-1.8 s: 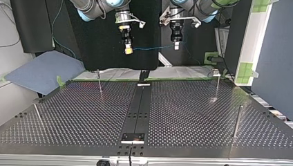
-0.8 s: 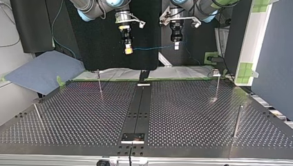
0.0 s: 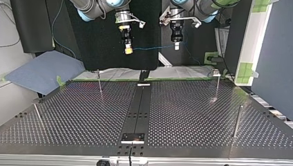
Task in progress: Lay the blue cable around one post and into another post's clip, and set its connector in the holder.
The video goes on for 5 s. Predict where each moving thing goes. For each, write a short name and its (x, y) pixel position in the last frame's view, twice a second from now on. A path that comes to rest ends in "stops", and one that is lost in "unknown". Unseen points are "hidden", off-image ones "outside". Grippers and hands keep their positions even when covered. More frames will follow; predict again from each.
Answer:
blue cable: (174, 45) (173, 44) (173, 44) (171, 45) (171, 51) (174, 58) (180, 66) (188, 74) (200, 83) (220, 93) (228, 105)
robot's left gripper: (177, 49) (176, 48) (174, 46) (173, 47) (175, 54) (181, 62) (191, 67) (203, 81) (227, 89) (255, 101) (265, 119)
robot's right gripper: (128, 50) (129, 50) (129, 49) (127, 47) (125, 52) (121, 62) (122, 69) (125, 76) (132, 83) (137, 89) (145, 94)

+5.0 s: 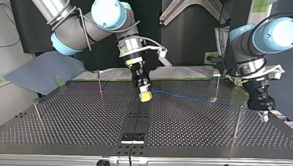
blue cable: (228, 105) (232, 108) (235, 111) (229, 113) (222, 116) (214, 115) (208, 114) (203, 112) (195, 110) (188, 107) (182, 105)
robot's left gripper: (265, 119) (280, 126) (281, 128) (270, 127) (261, 125) (249, 122) (244, 117) (242, 114) stops
robot's right gripper: (145, 94) (146, 99) (152, 102) (151, 105) (142, 111) (136, 107) (136, 98) (130, 93) (119, 89) (104, 87) (90, 79)

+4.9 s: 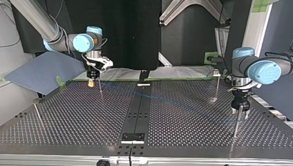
blue cable: (183, 105) (179, 104) (181, 93) (178, 84) (177, 82) (179, 83) (181, 86) (184, 88) (185, 86) stops
robot's left gripper: (241, 115) (238, 114) (237, 114) (236, 114) (234, 114) (233, 114) (221, 108) (211, 97) (216, 87) (234, 92) (257, 98)
robot's right gripper: (93, 82) (82, 68) (71, 58) (70, 43) (70, 38) (71, 48) (68, 54) (64, 59) (65, 59) (66, 59) (67, 59)

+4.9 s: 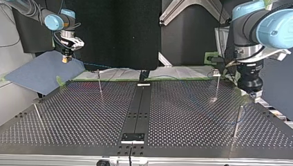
robot's left gripper: (252, 97) (254, 97) (247, 90) (241, 84) (241, 81) (246, 78) (245, 78) (241, 80) (213, 76) (190, 67) (171, 65)

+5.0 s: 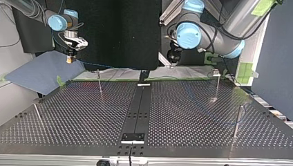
robot's left gripper: (171, 65) (150, 68) (130, 70) (121, 65) (125, 71) (123, 77) (131, 72) (133, 66) (134, 60) (139, 52) (138, 54)

